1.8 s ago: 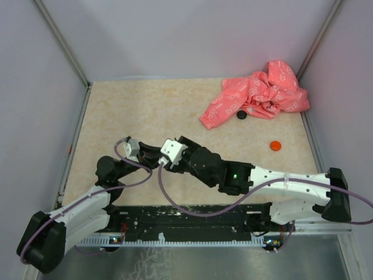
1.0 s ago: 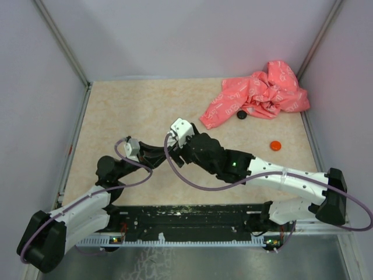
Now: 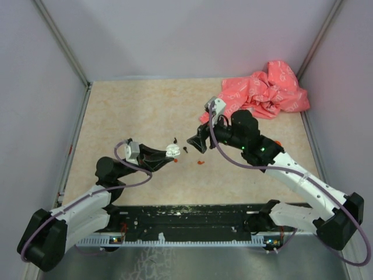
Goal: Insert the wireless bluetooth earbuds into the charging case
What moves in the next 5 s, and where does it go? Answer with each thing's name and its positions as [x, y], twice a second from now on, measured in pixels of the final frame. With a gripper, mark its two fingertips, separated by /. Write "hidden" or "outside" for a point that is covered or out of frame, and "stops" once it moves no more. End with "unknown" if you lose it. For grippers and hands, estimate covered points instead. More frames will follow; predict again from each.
white charging case: [173, 150] [173, 154] [174, 156] [165, 155] [157, 158] [153, 161] [151, 160] stops
robot's left gripper: [172, 154]/[173, 157] [174, 157]/[174, 160] [174, 156]/[175, 159] [169, 150]/[170, 151] [157, 161]/[159, 160] [154, 165]/[155, 164] [140, 161]/[149, 153] [125, 147]/[140, 140] [115, 130]/[134, 130] stops
robot's right gripper: [187, 140]/[198, 128] [175, 154]/[180, 145] [175, 158]/[176, 150] [181, 151]/[187, 142] [198, 149]/[210, 143] [205, 147]/[218, 140] [208, 145]/[222, 139] [217, 138]/[233, 134] [236, 123]/[249, 124] [240, 116]/[250, 117] [237, 115]/[247, 115]

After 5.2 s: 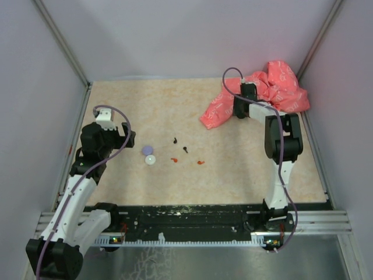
black charging case: [241, 114] [241, 116] [237, 124] [220, 123] [204, 124] [192, 127] [187, 129] [187, 128] [181, 134] [175, 137] [182, 148]
robot's left gripper: [114, 132]/[134, 133] [117, 132]/[136, 133] [133, 132]/[147, 134] [156, 138]/[167, 141] [170, 136]/[182, 139] [181, 134]/[192, 139] [185, 130]/[193, 133] [189, 130]/[191, 131] [181, 137]/[183, 138] [176, 140]/[178, 142] [182, 150]/[182, 153]
robot's right gripper: [236, 114]/[246, 115] [236, 114]/[246, 114] [234, 126]/[244, 126] [217, 121]/[226, 122] [199, 121]/[208, 121] [187, 125]/[194, 126] [184, 128]/[191, 129] [185, 126]/[192, 127] [188, 124]/[197, 124] [187, 138]/[192, 128] [185, 150]/[185, 140]

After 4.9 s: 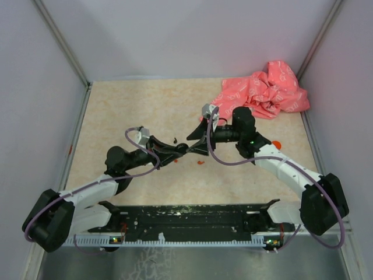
black charging case: [182, 148] [181, 149] [180, 150] [180, 151] [182, 154] [182, 154] [172, 149] [161, 145] [157, 145] stops
robot's left gripper: [181, 150]/[182, 152] [182, 151]/[182, 154] [180, 149]/[182, 154] [181, 152]/[182, 156] [182, 155]/[183, 159] [184, 160]/[184, 164] [173, 150]/[175, 153] [160, 149]/[163, 150] [157, 147]/[160, 148] stops
robot's right gripper: [186, 150]/[186, 139] [184, 150]/[184, 149] [182, 151]/[182, 148] [183, 153]/[183, 149] [185, 154]/[185, 148] [187, 148]/[189, 142] [188, 143]/[191, 137] [188, 147]/[193, 142] [182, 148]/[187, 144] [182, 150]/[187, 147] [183, 150]/[186, 148]

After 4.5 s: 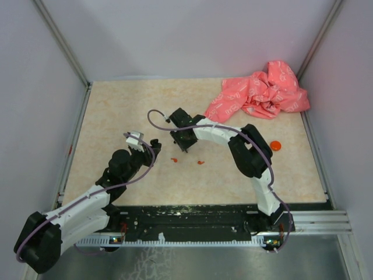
black charging case: [156, 144] [156, 144] [157, 145] [160, 144] [164, 145] stops
robot's left gripper: [156, 147]/[159, 148] [157, 148]/[160, 148] [158, 148]/[161, 149] [161, 147]/[164, 149] [165, 148]/[168, 151] stops
robot's right gripper: [182, 150]/[187, 147] [184, 150]/[186, 148] [187, 150]/[189, 149] [185, 136]/[187, 134] [179, 133]/[181, 131] [169, 143]/[171, 140] stops

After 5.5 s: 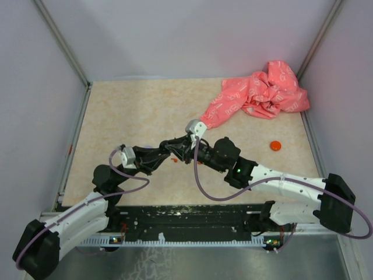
black charging case: [165, 146] [165, 146] [165, 146] [165, 146] [165, 145] [158, 136] [146, 129] [141, 128] stops
robot's left gripper: [168, 149]/[170, 152] [168, 149]/[170, 153] [167, 148]/[169, 152] [167, 148]/[169, 152] [166, 148]/[168, 151] [161, 140]/[163, 142] [146, 132]/[150, 134] [139, 132]/[143, 134] stops
robot's right gripper: [166, 144]/[168, 141] [166, 144]/[168, 141] [166, 144]/[168, 141] [165, 147]/[167, 144] [164, 150]/[169, 142] [171, 142]/[179, 132] [177, 141]/[185, 134] [172, 141]/[178, 137] [173, 141]/[177, 138] [178, 144]/[181, 142] [187, 153]/[190, 150]

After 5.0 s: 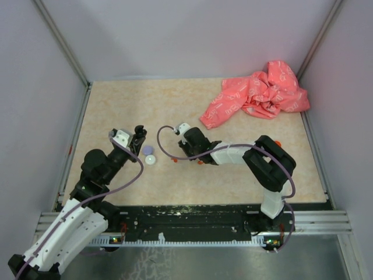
black charging case: [140, 131] [140, 131] [140, 131] [141, 131] [141, 132] [141, 132] [142, 132] [145, 133] [149, 135] [155, 137] [159, 139]
robot's left gripper: [140, 134]/[144, 137] [141, 135]/[144, 137] [141, 135]/[144, 137] [141, 135]/[144, 137] [141, 135]/[145, 137] [141, 135]/[145, 137] [141, 135]/[145, 137] [144, 136]/[147, 138] [149, 138]/[152, 140] [155, 139]/[157, 142] [161, 141]/[163, 144]
robot's right gripper: [187, 153]/[190, 150] [193, 152]/[197, 148] [199, 147]/[203, 144] [191, 145]/[196, 143] [190, 151]/[196, 149] [188, 150]/[193, 148] [189, 151]/[193, 149] [190, 150]/[192, 149] [183, 135]/[186, 134] [178, 132]/[180, 130] [167, 136]/[168, 134]

